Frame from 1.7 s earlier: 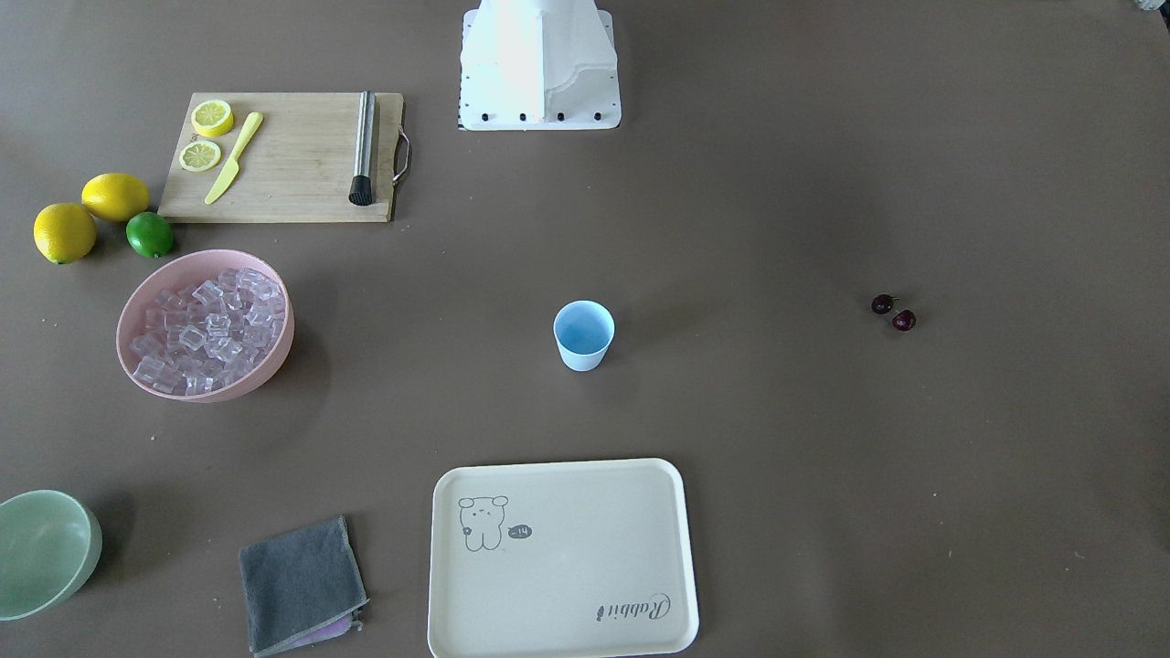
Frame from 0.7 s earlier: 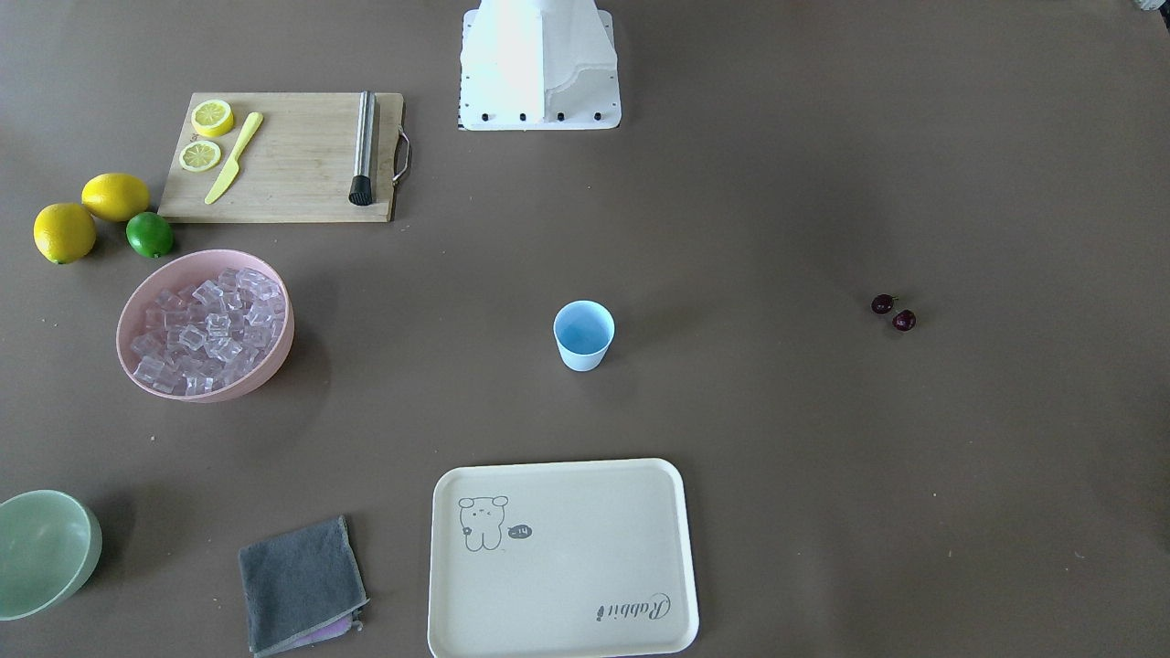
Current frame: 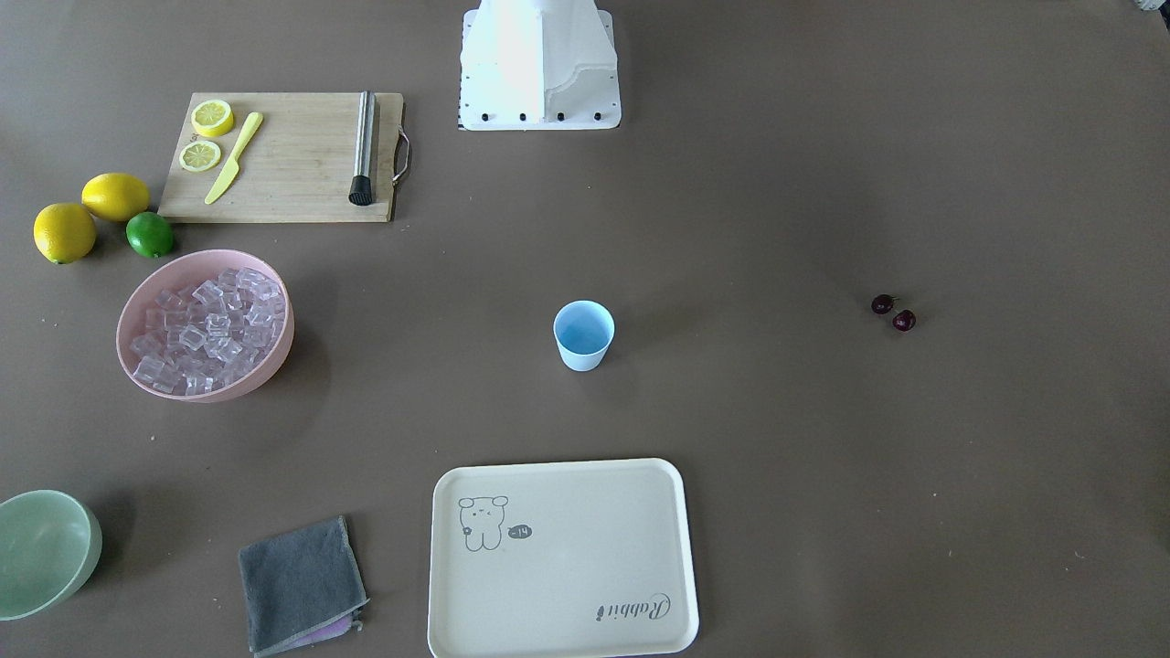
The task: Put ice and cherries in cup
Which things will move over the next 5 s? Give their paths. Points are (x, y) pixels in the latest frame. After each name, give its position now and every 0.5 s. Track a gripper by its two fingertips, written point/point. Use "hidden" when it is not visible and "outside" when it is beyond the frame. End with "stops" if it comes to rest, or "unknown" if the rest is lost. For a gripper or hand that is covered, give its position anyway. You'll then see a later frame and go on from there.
clear ice cube: (218, 327) (218, 327) (218, 327) (218, 327) (217, 328) (217, 329) (216, 330) (222, 331) (255, 334) (288, 336) (330, 338)
robot's right gripper: outside outside (40, 346)/outside (190, 351)/(99, 368) (226, 343)/(143, 353) (244, 329)/(167, 339) (242, 329)/(182, 337) (233, 336)/(207, 339) (224, 339)/(198, 343) (218, 349)/(189, 354) (348, 331)/(319, 342)

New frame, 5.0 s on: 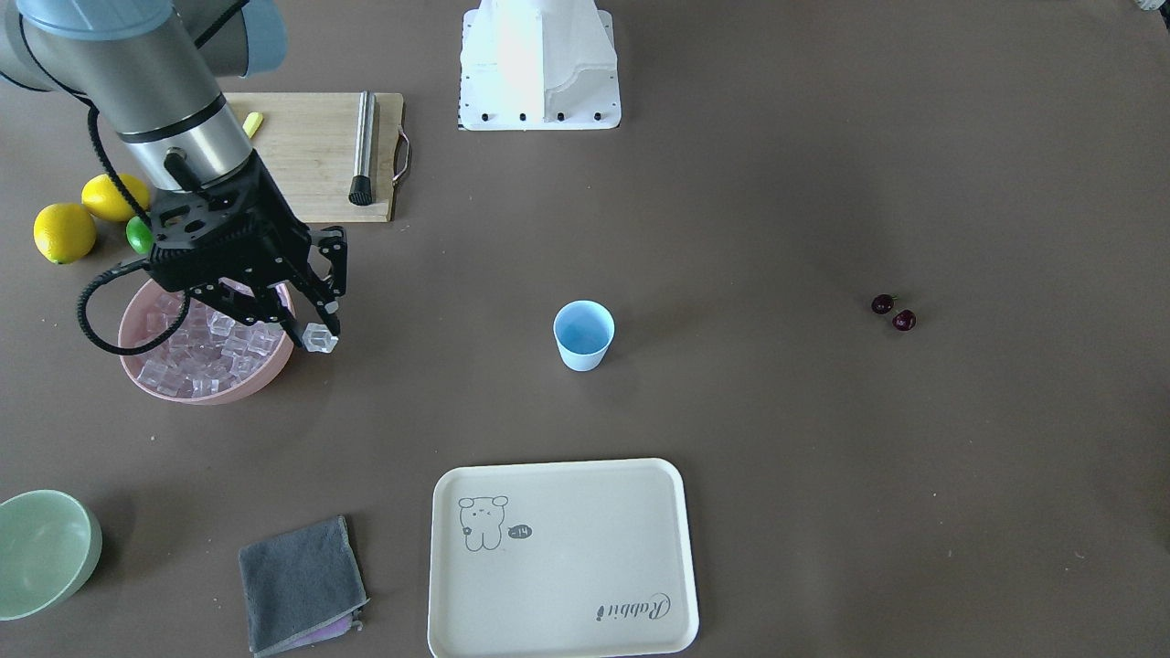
clear ice cube: (318, 338) (462, 332) (568, 324) (583, 316) hidden hidden hidden hidden hidden hidden hidden
robot's right gripper: (332, 334)/(303, 344) (522, 324)/(498, 335) (586, 320)/(564, 332) (597, 314)/(575, 326) (602, 298)/(539, 332) (449, 321)/(374, 362) (313, 315)/(230, 353) (251, 318)/(169, 351) (234, 321)/(156, 352) (235, 316)/(166, 344) (240, 313)/(191, 334)

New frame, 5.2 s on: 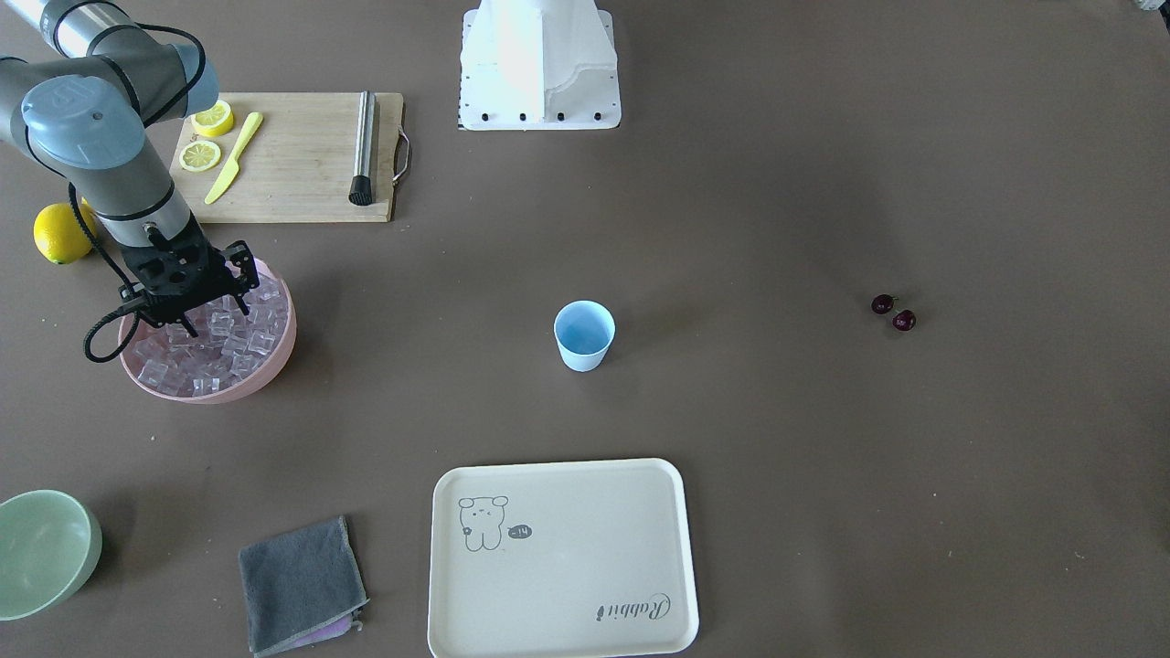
clear ice cube: (221, 324) (223, 327) (211, 338) (252, 344) (356, 345) (443, 342) (524, 337) (588, 333) (586, 337) stops
robot's right gripper: (246, 313)/(198, 333) (239, 320)/(217, 329) (234, 328)/(214, 337) (231, 348)/(208, 359) (352, 343)/(329, 354) (502, 336)/(481, 346) (585, 338)/(566, 349) (599, 326)/(582, 336) (609, 310)/(566, 336) (565, 311)/(500, 351) (417, 321)/(344, 365)

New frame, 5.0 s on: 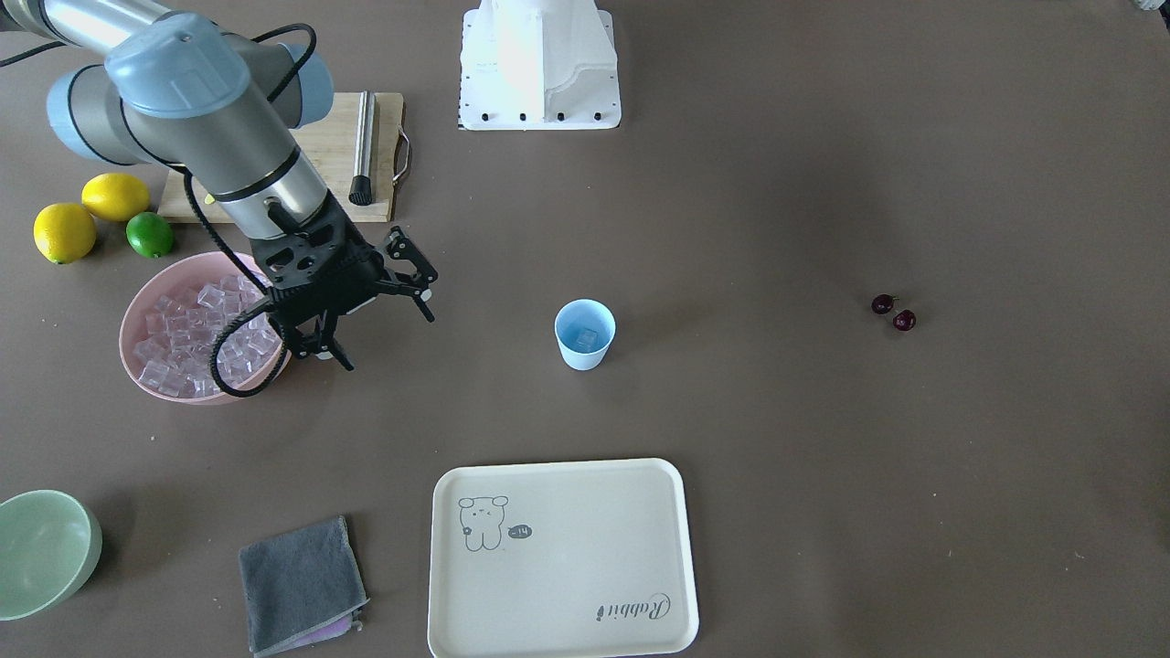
clear ice cube: (254, 334) (254, 334) (254, 334) (254, 334) (254, 334) (253, 333) (252, 331) (251, 329) (256, 337) (284, 341) (391, 329)
robot's right gripper: (429, 321)/(357, 365) (309, 334)/(228, 369) (251, 352)/(170, 377) (240, 351)/(169, 370) (262, 333)/(192, 351) (282, 323)/(216, 335) (279, 324)/(228, 333) (265, 331)/(248, 334) (249, 340)/(231, 343) (302, 350)/(283, 355) (456, 324)/(437, 333)

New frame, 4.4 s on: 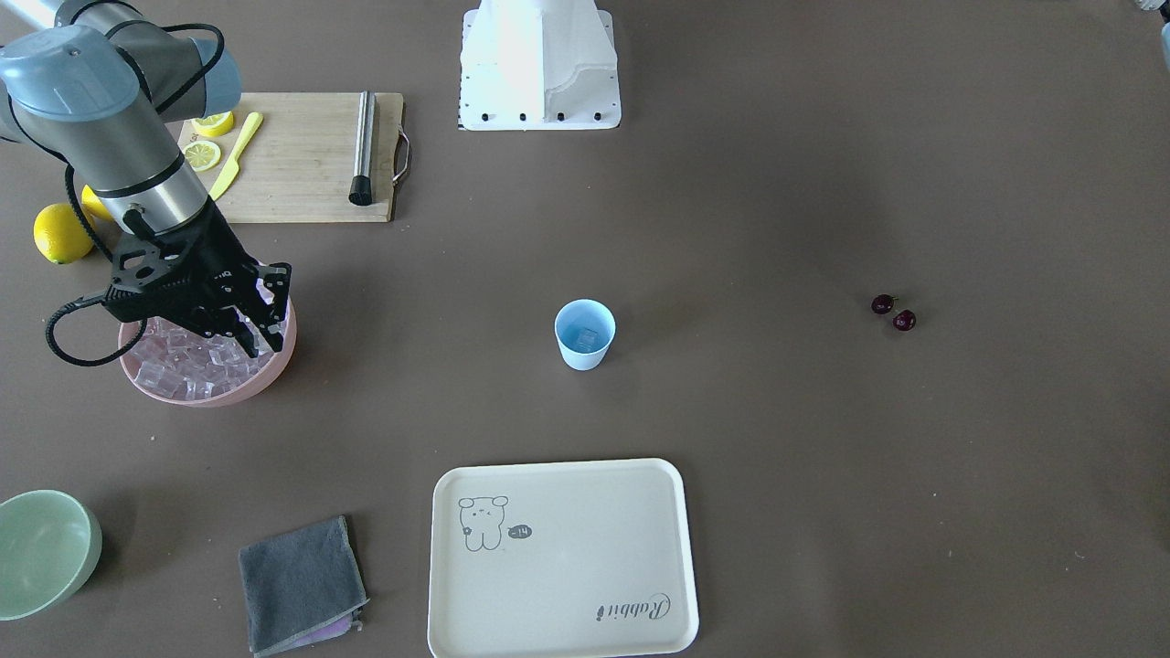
clear ice cube: (261, 344) (369, 331) (476, 319) (583, 307) (592, 321) (587, 338) stops
robot's left gripper: outside outside outside outside outside outside outside outside/(1118, 295) (1085, 319)/(1016, 318) (994, 316)/(929, 311) (962, 328)/(904, 323)
robot's right gripper: (282, 349)/(263, 354) (421, 331)/(402, 340) (553, 314)/(536, 323) (608, 310)/(592, 319) (603, 331)/(587, 339) (614, 318)/(565, 346) (499, 330)/(428, 374) (248, 364)/(165, 417) (68, 372)/outside (37, 374)/outside (22, 366)/outside

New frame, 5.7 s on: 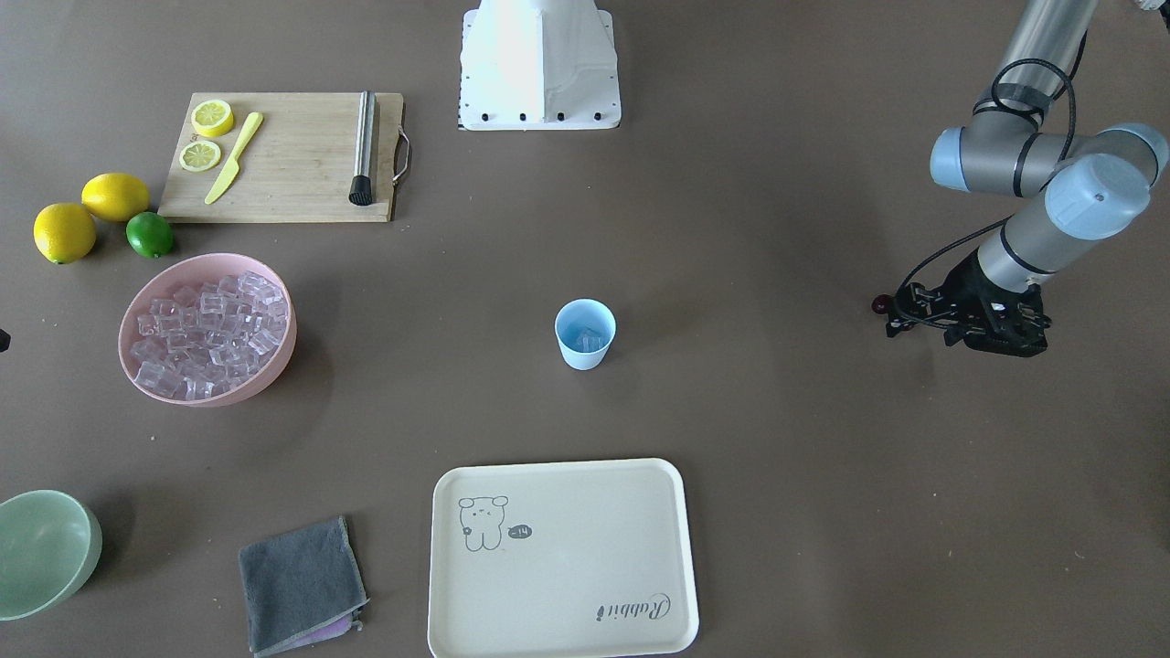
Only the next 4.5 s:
pair of dark red cherries: (894, 313) (894, 313) (894, 314) (890, 314) (885, 315) (820, 332) (753, 349) (637, 349) (609, 334) (588, 318)
robot's left gripper: (949, 340)/(894, 332) (943, 338)/(893, 329) (932, 334)/(888, 326) (923, 327)/(904, 324) (917, 324)/(899, 320) (884, 325)/(866, 319) (787, 354)/(770, 349) (666, 358)/(648, 354) (606, 328)/(589, 325) (602, 320)/(585, 316)

